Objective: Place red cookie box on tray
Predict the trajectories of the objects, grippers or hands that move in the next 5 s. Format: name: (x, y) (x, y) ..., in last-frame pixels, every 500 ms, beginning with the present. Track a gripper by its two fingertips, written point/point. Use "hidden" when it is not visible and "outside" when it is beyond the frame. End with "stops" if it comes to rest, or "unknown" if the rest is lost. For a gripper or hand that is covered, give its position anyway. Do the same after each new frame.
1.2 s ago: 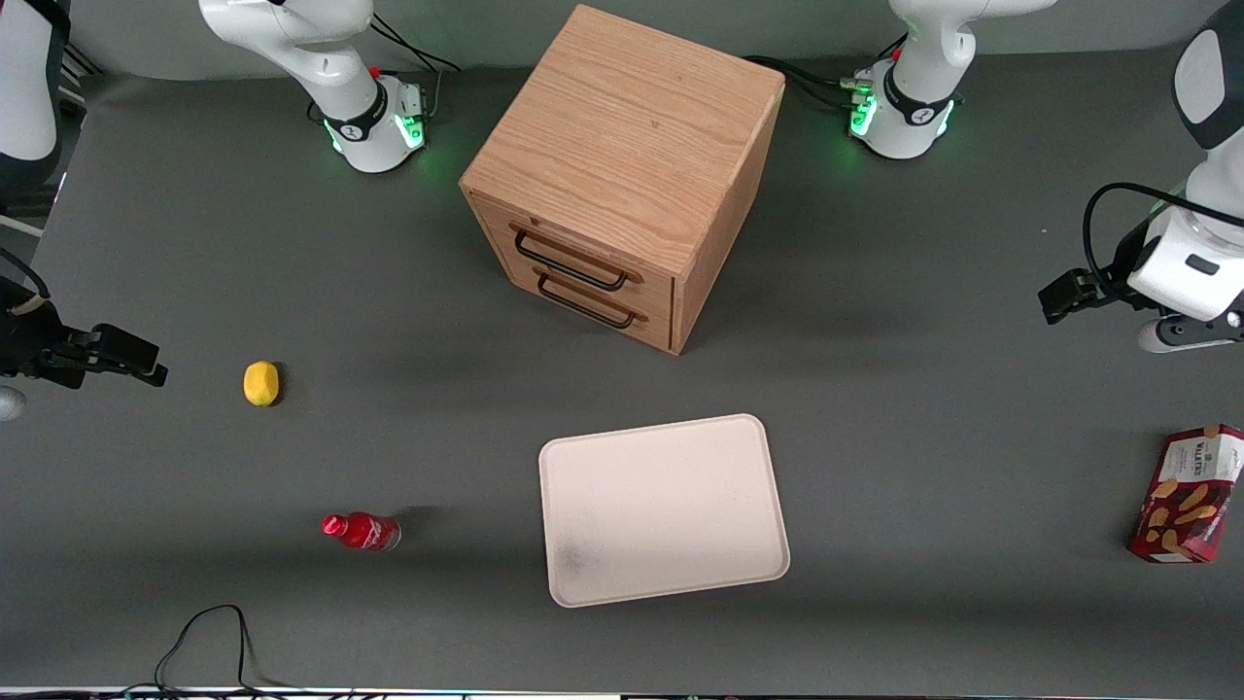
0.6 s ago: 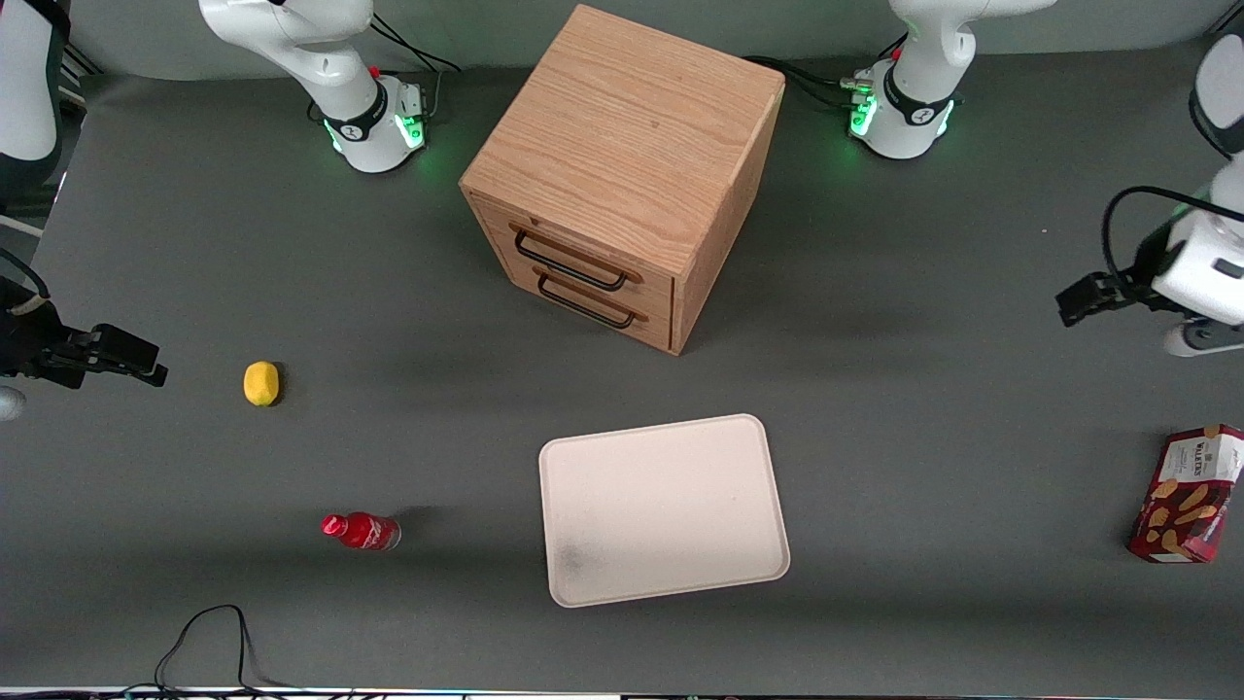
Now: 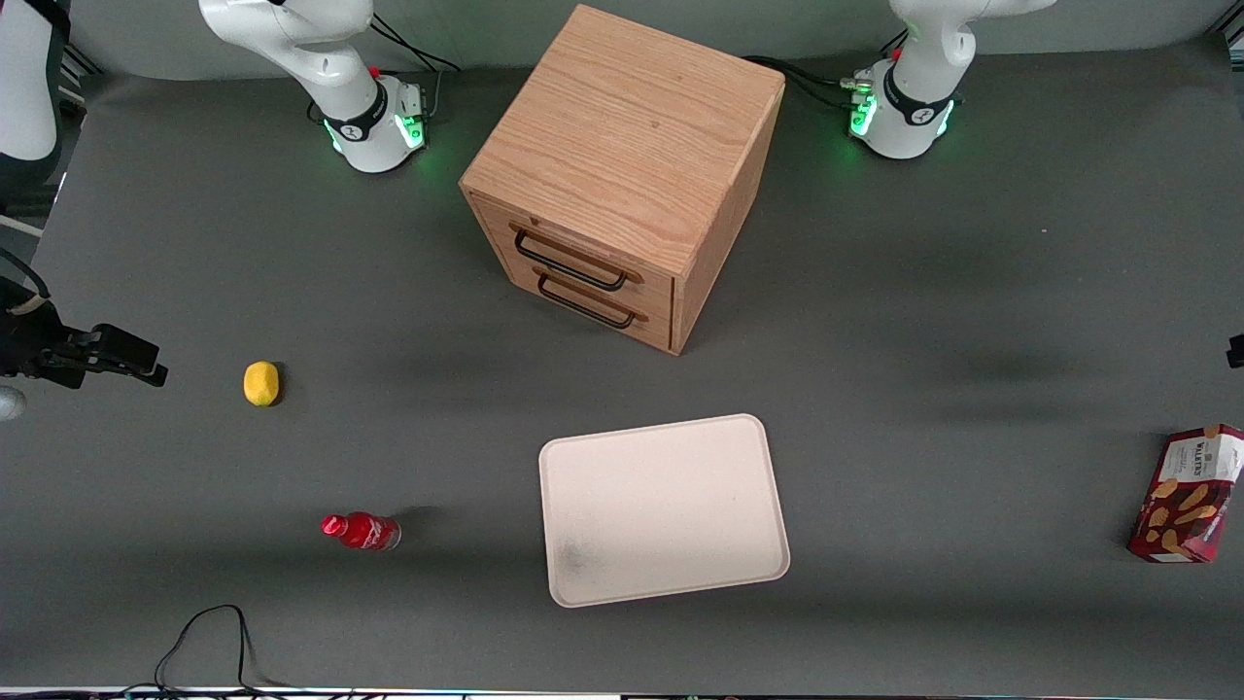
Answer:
red cookie box: (1188, 496) (1188, 496) (1188, 496) (1188, 496) (1182, 493) (1162, 481) (1084, 457) (952, 453) (857, 470) (763, 487) (757, 488)
right gripper: (1232, 340)/(1230, 362) (1226, 382)/(1222, 403) (1202, 424)/(1198, 444) (1180, 452)/(1177, 471) (1185, 457)/(1179, 476) (1173, 451)/(1167, 471) (1095, 438)/(1092, 456) (952, 442)/(952, 457) (840, 459)/(839, 474) (729, 476)/(727, 491) (714, 480)/(713, 498)

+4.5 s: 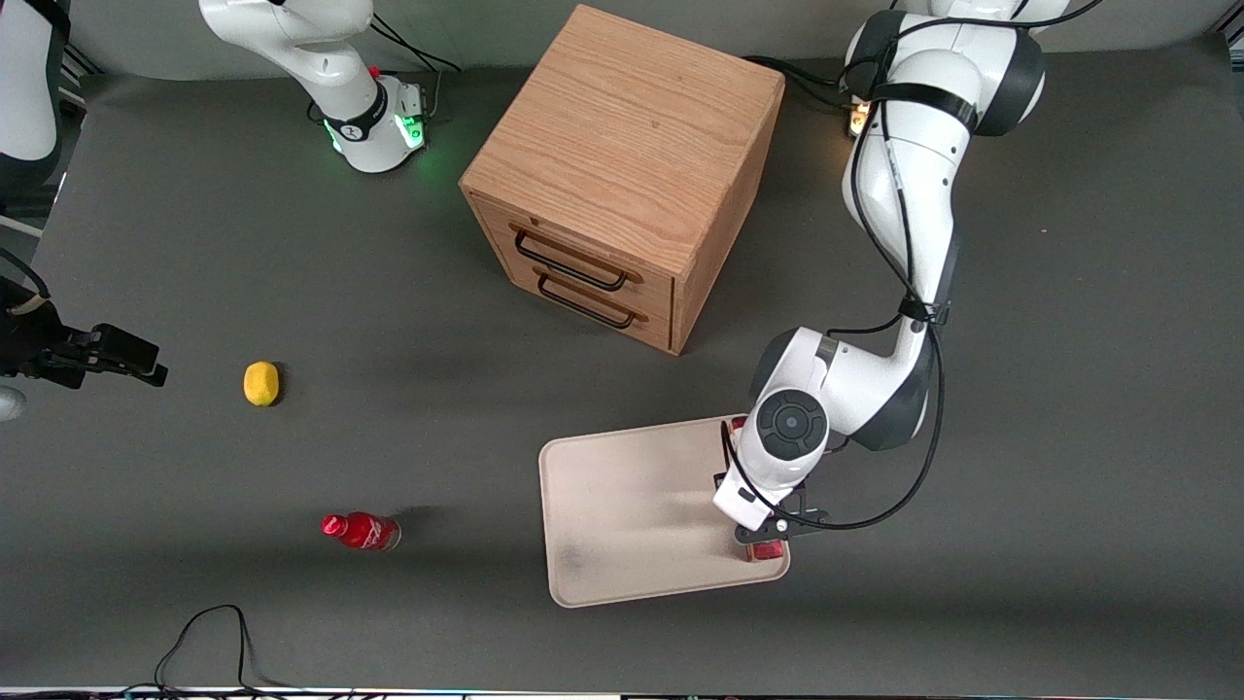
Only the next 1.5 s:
right gripper: (723, 476)/(721, 492) (713, 481)/(713, 499) (789, 487)/(792, 506) (976, 436)/(982, 457)

